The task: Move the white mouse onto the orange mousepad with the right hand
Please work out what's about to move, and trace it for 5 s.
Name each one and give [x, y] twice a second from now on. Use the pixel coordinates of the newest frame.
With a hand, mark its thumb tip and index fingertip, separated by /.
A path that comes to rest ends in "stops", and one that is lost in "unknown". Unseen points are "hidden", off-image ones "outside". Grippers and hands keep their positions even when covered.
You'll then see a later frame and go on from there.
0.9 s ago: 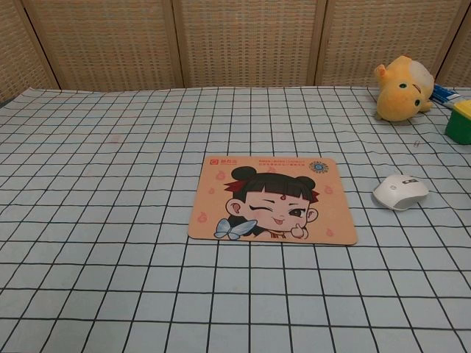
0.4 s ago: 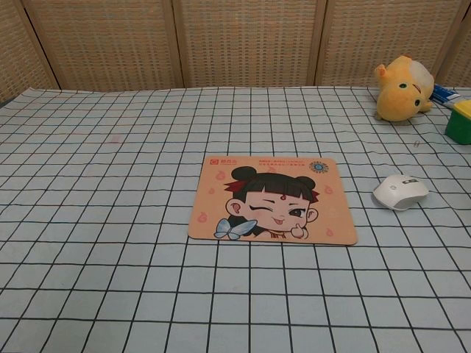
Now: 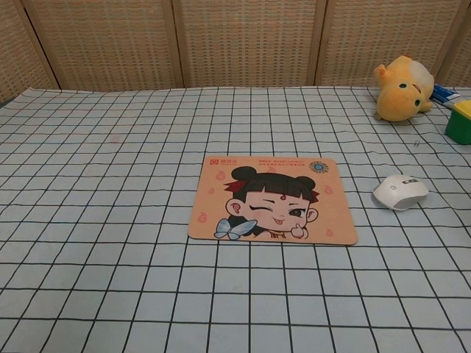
white computer mouse: [400, 192] [400, 192] [400, 192] [400, 192] [400, 192] [400, 192] [384, 183] [342, 157] [283, 157] [269, 184] [269, 197]
right robot hand: outside [470, 162]/[444, 114] [434, 190]/[394, 142] [418, 203]/[372, 156] [410, 207]/[371, 168] [410, 213]/[377, 180] [390, 203]/[364, 172] [351, 177]/[321, 148] [298, 171]/[262, 152] [286, 191]/[247, 181] [287, 201]/[246, 194]

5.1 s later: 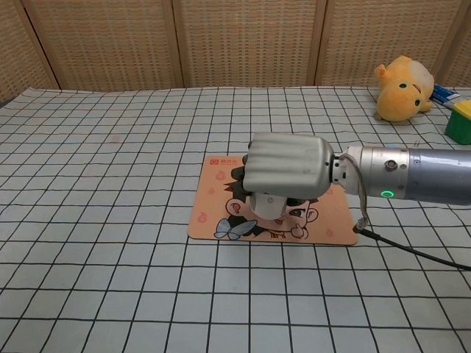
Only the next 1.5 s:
right robot hand: [287, 202]/[247, 196] [288, 201]/[244, 197] [293, 201]/[242, 198] [297, 201]/[244, 196]

